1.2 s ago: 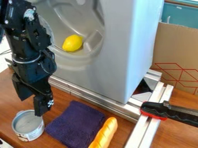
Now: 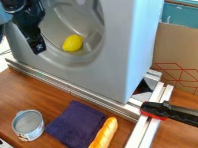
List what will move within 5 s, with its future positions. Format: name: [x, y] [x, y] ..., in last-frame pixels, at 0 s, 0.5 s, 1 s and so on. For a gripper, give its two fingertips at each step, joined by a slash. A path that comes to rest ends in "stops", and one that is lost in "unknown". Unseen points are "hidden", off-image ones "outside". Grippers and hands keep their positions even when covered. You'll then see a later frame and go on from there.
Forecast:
yellow lemon: [73, 43] [73, 43] [73, 43] [73, 43] [73, 43] [69, 45] [51, 57] [33, 68] [15, 80] [11, 87] [7, 95]
black robot gripper: [38, 54]/[24, 38] [47, 50]/[34, 37] [56, 46]/[44, 35] [66, 45]/[56, 35] [72, 48]/[62, 39] [72, 53]/[61, 45] [54, 66]/[42, 57] [35, 80]/[24, 68] [16, 93]/[5, 79] [14, 99]/[3, 86] [12, 106]/[1, 93]

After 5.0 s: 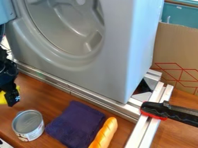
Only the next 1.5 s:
yellow lemon: [7, 95] [19, 91] [23, 88] [26, 88]
black robot gripper: [12, 106]/[1, 93] [23, 101]/[11, 91] [27, 97]/[16, 89] [29, 100]/[16, 94]

